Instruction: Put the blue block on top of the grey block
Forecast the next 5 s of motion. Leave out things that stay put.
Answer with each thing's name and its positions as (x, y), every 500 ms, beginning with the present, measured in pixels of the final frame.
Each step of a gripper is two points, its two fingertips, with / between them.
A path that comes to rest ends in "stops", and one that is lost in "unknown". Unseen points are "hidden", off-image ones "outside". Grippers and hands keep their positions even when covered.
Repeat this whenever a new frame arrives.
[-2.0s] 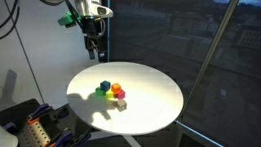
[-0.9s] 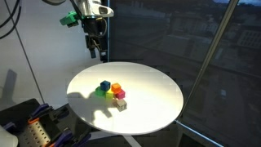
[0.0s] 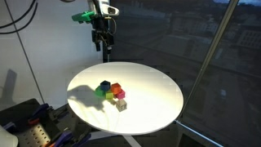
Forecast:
gripper: (108, 54)/(99, 52) (110, 55)/(100, 52) (113, 56)/(104, 53) (113, 58)/(104, 55) (113, 58)/(104, 55) (113, 58)/(104, 55) (113, 58)/(104, 55) (113, 58)/(104, 55) (113, 58)/(104, 55) (113, 58)/(104, 55) (112, 61)/(103, 58)

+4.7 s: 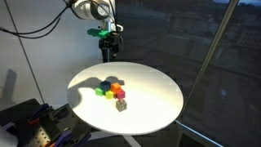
gripper: (113, 59)/(104, 56) (112, 64)/(103, 60) (110, 69)/(101, 65) (109, 74)/(100, 70) (109, 77)/(101, 73) (109, 80)/(101, 75) (108, 81)/(100, 77) (107, 84)/(99, 79) stops

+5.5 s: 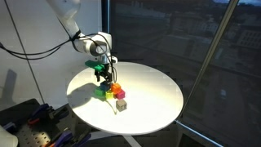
blue block: (105, 86) (105, 86) (105, 86) (105, 86) (104, 86) (104, 86) (106, 84) (108, 83) (110, 82) (111, 82) (112, 81)
gripper: (107, 86)/(99, 82) (107, 86)/(99, 82) (107, 87)/(99, 83) (107, 88)/(101, 85) (106, 88)/(101, 86) (105, 89)/(100, 86) (107, 86)/(102, 84) (110, 84)/(104, 81) (111, 84)/(105, 81) (112, 84)/(106, 81) (114, 83)/(108, 80)

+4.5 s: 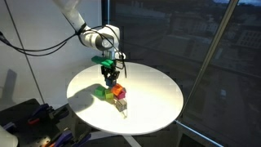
blue block: (111, 82) (113, 81) (115, 81) (117, 84) (118, 89) (119, 93) (120, 95) (122, 96) (122, 97) (121, 98) (121, 99)
gripper: (112, 84)/(106, 81) (114, 83)/(108, 80) (116, 83)/(110, 80) (119, 86)/(113, 83) (120, 92)/(114, 88) (120, 96)/(114, 92) (121, 97)/(115, 93) (123, 97)/(117, 93) (123, 98)/(117, 94) (123, 100)/(117, 95) (123, 100)/(115, 93)

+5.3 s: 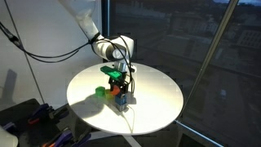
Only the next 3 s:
gripper: (121, 98)/(112, 92) (120, 92)/(111, 86) (117, 85)/(107, 80) (113, 79)/(103, 75) (107, 77)/(97, 73) (100, 76)/(90, 71) (95, 74)/(86, 69)

